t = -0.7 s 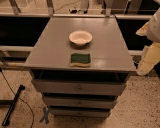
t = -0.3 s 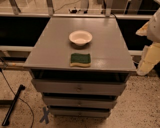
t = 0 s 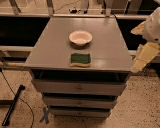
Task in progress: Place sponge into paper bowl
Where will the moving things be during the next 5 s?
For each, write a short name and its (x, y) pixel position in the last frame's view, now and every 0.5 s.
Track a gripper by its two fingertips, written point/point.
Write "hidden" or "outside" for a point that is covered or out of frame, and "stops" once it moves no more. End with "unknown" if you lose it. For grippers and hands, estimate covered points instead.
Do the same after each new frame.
green and yellow sponge: (80, 60) (80, 60) (80, 60) (80, 60) (80, 60) (80, 60) (80, 59) (80, 59) (81, 58) (84, 56) (90, 52)
robot gripper: (134, 71)/(132, 32) (113, 72)/(116, 38) (101, 70)/(108, 40) (93, 66)/(102, 39) (84, 63)/(97, 39) (81, 65)/(94, 41) (79, 64)/(91, 44) (78, 62)/(87, 48) (79, 61)/(86, 50) (82, 59)/(88, 49) (88, 55)/(94, 46)

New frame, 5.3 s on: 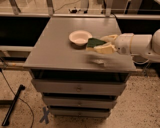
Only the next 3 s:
green and yellow sponge: (96, 45) (100, 36) (96, 26) (91, 26) (85, 26) (81, 28) (80, 33)
robot gripper: (95, 49)/(100, 39) (98, 39)/(104, 29) (95, 29)/(101, 20) (89, 29)/(96, 20) (84, 28)/(90, 21) (80, 29)/(88, 20) (79, 33)/(94, 17)

